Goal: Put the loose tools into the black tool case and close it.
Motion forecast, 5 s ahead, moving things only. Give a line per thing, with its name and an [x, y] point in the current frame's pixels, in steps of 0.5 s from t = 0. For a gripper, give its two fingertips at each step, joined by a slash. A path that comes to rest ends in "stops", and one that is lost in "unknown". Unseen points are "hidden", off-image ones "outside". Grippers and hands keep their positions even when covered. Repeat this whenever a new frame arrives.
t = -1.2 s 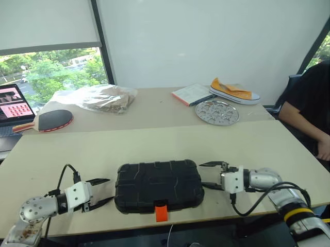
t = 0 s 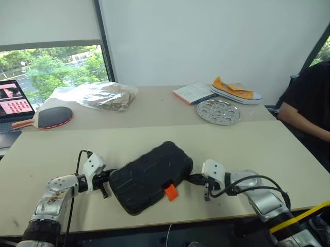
black tool case with orange latch: [151, 178] [150, 176] [150, 176] [149, 176] [148, 175] [148, 175] [146, 174] [144, 173] [143, 173] stops
left gripper: [118, 169]/[117, 172] [136, 162]/[135, 164] [147, 162]/[145, 163] [147, 163]/[146, 164] [147, 162]/[146, 163] [147, 161]/[145, 162] [146, 160]/[144, 162] [144, 160]/[143, 161] [144, 160]/[142, 162] [143, 161]/[141, 162] [141, 160]/[140, 162]
right gripper: [184, 177]/[184, 179] [184, 190]/[184, 192] [178, 197]/[178, 199] [173, 193]/[173, 195] [171, 192]/[171, 194] [169, 191]/[169, 193] [166, 189]/[166, 191] [164, 186]/[164, 188] [163, 184]/[163, 186] [163, 185]/[163, 186] [162, 182]/[162, 184]

